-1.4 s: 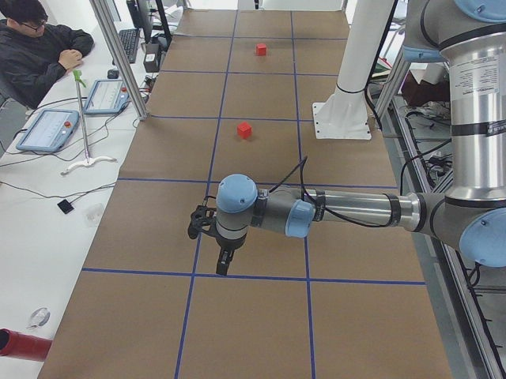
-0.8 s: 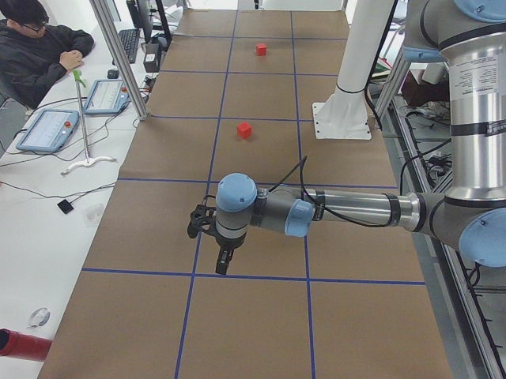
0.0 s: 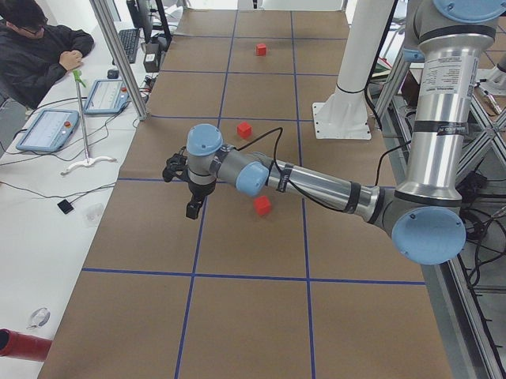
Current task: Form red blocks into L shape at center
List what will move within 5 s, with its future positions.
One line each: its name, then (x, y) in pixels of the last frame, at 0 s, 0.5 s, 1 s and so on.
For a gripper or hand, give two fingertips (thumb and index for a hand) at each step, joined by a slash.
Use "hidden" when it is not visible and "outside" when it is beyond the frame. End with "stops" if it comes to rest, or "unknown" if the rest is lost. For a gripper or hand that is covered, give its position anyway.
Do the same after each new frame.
red cube: (244, 130) (244, 130) (244, 130) (244, 130) (244, 130) (244, 130) (244, 130) (244, 127) (241, 119) (235, 116) (229, 114)
hand on the right: (73, 53)/(71, 61) (73, 53)/(71, 61) (73, 53)/(71, 61) (73, 53)/(71, 61) (73, 53)/(71, 61) (73, 54)/(71, 62) (72, 55)/(69, 64) (70, 58)/(65, 69) stops
robot's left gripper: (195, 217)/(207, 195) (203, 169)/(204, 149) (225, 141)/(219, 125) (241, 131)/(232, 118) (245, 130)/(237, 119) (249, 133)/(241, 122) (247, 137)/(239, 126) (245, 132)/(241, 125) (239, 121)/(237, 115) (228, 116)/(229, 109) (226, 117)/(227, 111)

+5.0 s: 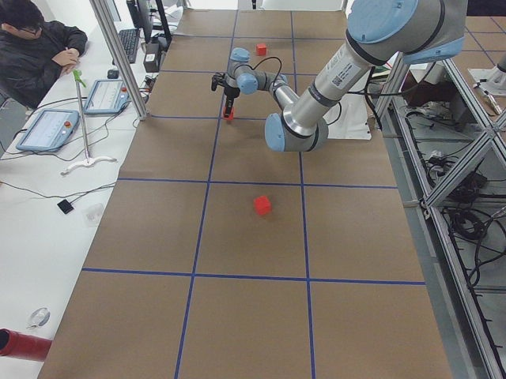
hand on the right: (69, 60)/(64, 70) (73, 53)/(71, 62) (78, 47)/(77, 53) (80, 43)/(82, 47) (80, 45)/(81, 50) (77, 50)/(76, 57) (74, 56)/(70, 65) (74, 57)/(70, 67) (74, 58)/(71, 67) (74, 56)/(70, 65) (74, 52)/(71, 59)
robot's left gripper: (226, 117)/(228, 111) (228, 117)/(229, 111) (228, 118)/(229, 110) (226, 115)/(228, 103) (213, 101)/(213, 87) (210, 105)/(211, 90) (210, 107)/(211, 92) (210, 108)/(211, 93) (210, 111)/(211, 96) (214, 133)/(217, 118) (226, 170)/(232, 154)
robot's right gripper: (255, 9)/(255, 4) (255, 9)/(255, 4) (253, 8)/(253, 3) (252, 9)/(251, 4) (249, 22)/(245, 17) (256, 41)/(251, 35) (262, 47)/(257, 40) (265, 52)/(260, 45) (264, 51)/(261, 47) (258, 48)/(255, 45) (260, 73)/(256, 69)

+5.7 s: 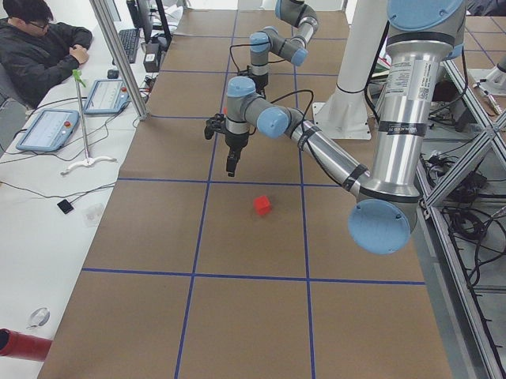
robot's right gripper: (261, 110)/(259, 104) (252, 116)/(251, 110) (244, 115)/(243, 108) (242, 115)/(241, 109) (240, 118)/(240, 111) (240, 118)/(240, 111) (240, 117)/(239, 111) (239, 117)/(239, 111) (238, 117)/(238, 110) (236, 116)/(236, 106) (229, 107)/(230, 97)

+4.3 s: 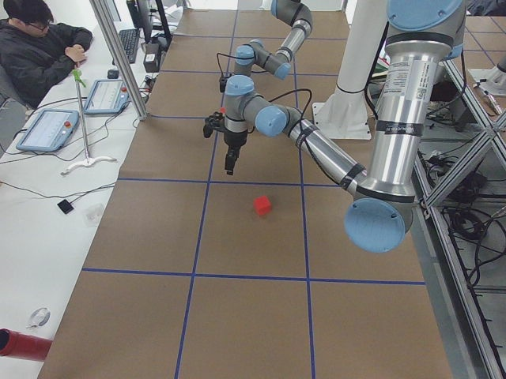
red cube: (262, 205) (262, 205) (262, 205) (262, 205) (262, 205) (262, 205) (261, 204) (248, 179) (231, 154) (212, 132) (213, 126)
hand on the right: (74, 46)/(72, 51) (72, 45)/(69, 48) (70, 43)/(67, 46) (63, 33)/(60, 33) (50, 8)/(46, 2) stops
robot's left gripper: (230, 174)/(236, 158) (232, 175)/(235, 158) (247, 187)/(244, 170) (261, 196)/(256, 180) (263, 209)/(258, 192) (263, 213)/(258, 196) (262, 212)/(258, 198) (256, 194)/(253, 185) (232, 156)/(225, 149) (216, 136)/(207, 133) (216, 130)/(206, 128)
robot's right gripper: (237, 117)/(237, 106) (231, 111)/(232, 101) (227, 98)/(229, 89) (228, 96)/(229, 87) (228, 96)/(229, 87) (228, 96)/(229, 88) (228, 96)/(230, 87) (229, 94)/(231, 86) (231, 83)/(232, 75) (235, 74)/(234, 65) (237, 72)/(235, 63)

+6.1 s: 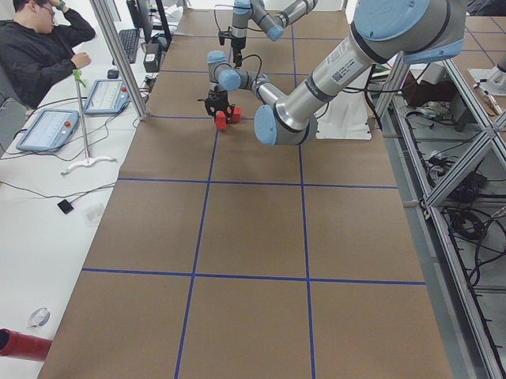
robot's left gripper: (227, 124)/(217, 123) (230, 125)/(220, 124) (230, 124)/(220, 123) (229, 124)/(219, 123) (229, 123)/(220, 122) (229, 123)/(220, 122) (230, 123)/(218, 121) (231, 122)/(214, 120) (235, 123)/(218, 119) (233, 157)/(223, 145) (212, 198)/(213, 180)
robot's right gripper: (237, 72)/(235, 63) (237, 72)/(235, 63) (237, 72)/(235, 63) (236, 72)/(234, 63) (236, 71)/(234, 63) (236, 71)/(234, 63) (236, 71)/(234, 62) (235, 70)/(233, 62) (230, 61)/(229, 53) (227, 36)/(225, 28) (238, 16)/(236, 9)

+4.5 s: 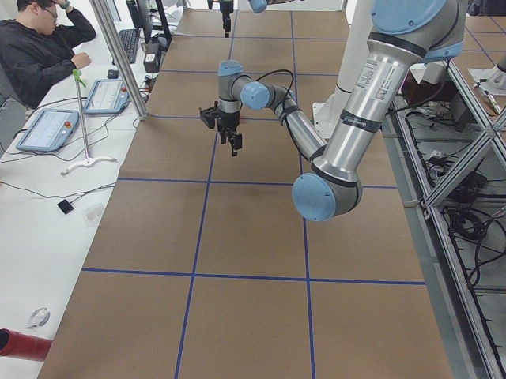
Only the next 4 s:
robot's left gripper: (234, 155)/(224, 143) (213, 195)/(213, 177) (208, 251)/(217, 227) (222, 273)/(230, 246) (236, 280)/(241, 252) (234, 282)/(239, 254) (225, 282)/(231, 254) stops
robot's right gripper: (227, 38)/(225, 30) (237, 17)/(235, 10) (244, 9)/(242, 2) (250, 9)/(248, 2) (251, 10)/(250, 3) (251, 10)/(251, 4) (254, 12)/(253, 6) stops

